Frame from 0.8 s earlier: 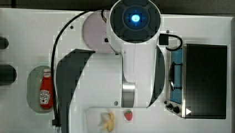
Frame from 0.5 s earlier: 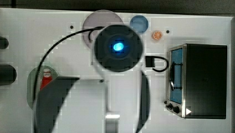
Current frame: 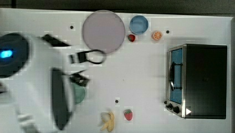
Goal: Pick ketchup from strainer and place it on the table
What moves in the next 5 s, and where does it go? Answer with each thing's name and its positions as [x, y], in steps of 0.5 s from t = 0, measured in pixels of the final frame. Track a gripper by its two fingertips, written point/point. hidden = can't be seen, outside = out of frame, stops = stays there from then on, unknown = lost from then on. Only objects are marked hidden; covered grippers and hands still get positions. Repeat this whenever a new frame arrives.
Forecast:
gripper: [81, 79]/[60, 68] [44, 93]/[22, 90] [35, 98]/[15, 98] [46, 99]/[28, 98] [54, 96]/[38, 93] [55, 92]/[44, 90] [52, 99]/[41, 98] [43, 93]/[29, 90] [62, 70]/[48, 66] [127, 66]/[115, 60] [135, 78]/[124, 73]

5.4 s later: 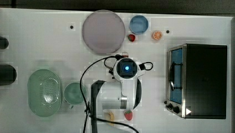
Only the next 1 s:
gripper: [128, 80]/[118, 75] [130, 83]/[115, 77] [134, 71]/[118, 60]

